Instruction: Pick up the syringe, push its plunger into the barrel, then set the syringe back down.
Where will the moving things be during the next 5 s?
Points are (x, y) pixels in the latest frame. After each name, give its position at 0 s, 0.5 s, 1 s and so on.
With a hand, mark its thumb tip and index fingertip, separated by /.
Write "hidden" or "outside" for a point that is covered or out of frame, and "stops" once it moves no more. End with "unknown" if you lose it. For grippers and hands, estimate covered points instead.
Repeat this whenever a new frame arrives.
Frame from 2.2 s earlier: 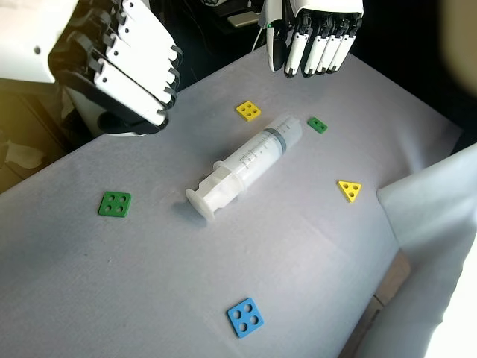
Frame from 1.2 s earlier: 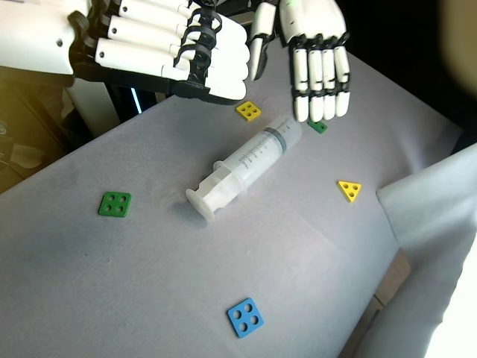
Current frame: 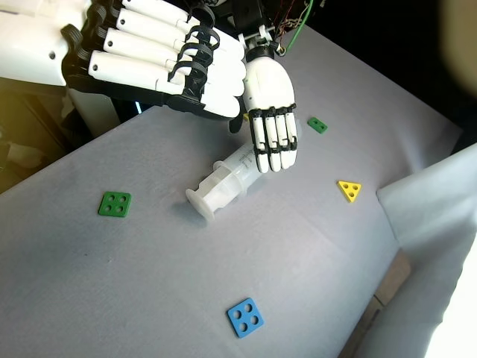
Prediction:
large translucent plastic syringe: (247, 164) (247, 164) (247, 164) (247, 162) (244, 159) (246, 154) (267, 148) (276, 143) (280, 142) (288, 141) (300, 140)
left white robot hand: (185, 11)/(244, 52) (185, 11)/(244, 51) (185, 11)/(244, 52) (185, 10)/(244, 50) (182, 5)/(245, 48) (159, 5)/(236, 99) (147, 87)/(192, 189) (157, 111)/(186, 195) (180, 123)/(202, 193) (210, 129)/(227, 195) (243, 130)/(255, 198)
right white robot hand: (234, 132)/(264, 172) (236, 148)/(259, 191) (235, 151)/(257, 195) (237, 152)/(260, 190) (234, 149)/(255, 185) (234, 143)/(252, 183) (254, 135)/(279, 180) (261, 129)/(288, 178) (264, 127)/(293, 176) (271, 127)/(304, 174) (281, 128)/(319, 171)

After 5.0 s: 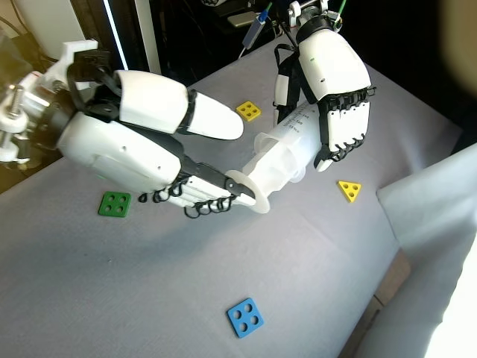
large translucent plastic syringe: (300, 140) (312, 134) (321, 128) (311, 128) (296, 129) (282, 130) (267, 131) (254, 134) (241, 137) (234, 147) (233, 157)
left white robot hand: (243, 130)/(255, 198) (278, 119)/(285, 185) (300, 101)/(305, 171) (283, 97)/(293, 167) (257, 98)/(285, 150) (230, 100)/(276, 133) (208, 100)/(269, 119) (207, 97)/(266, 116) (206, 94)/(262, 113) stops
right white robot hand: (281, 128)/(319, 171) (288, 130)/(329, 168) (296, 128)/(336, 165) (287, 125)/(323, 166) (274, 124)/(301, 166) (260, 124)/(280, 167) (247, 124)/(260, 168) (235, 129)/(246, 170) (223, 134)/(233, 172) (217, 138)/(229, 177) (216, 140)/(233, 183)

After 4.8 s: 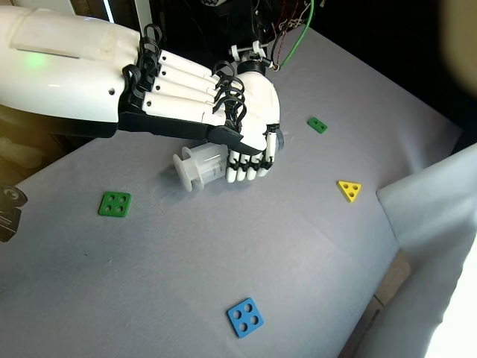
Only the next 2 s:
left white robot hand: (205, 93)/(261, 112) (205, 93)/(261, 112) (198, 95)/(246, 116) (182, 99)/(210, 124) (159, 101)/(163, 125)
right white robot hand: (216, 140)/(230, 182) (217, 138)/(238, 185) (224, 128)/(249, 172) (237, 109)/(260, 139) (241, 56)/(246, 79)

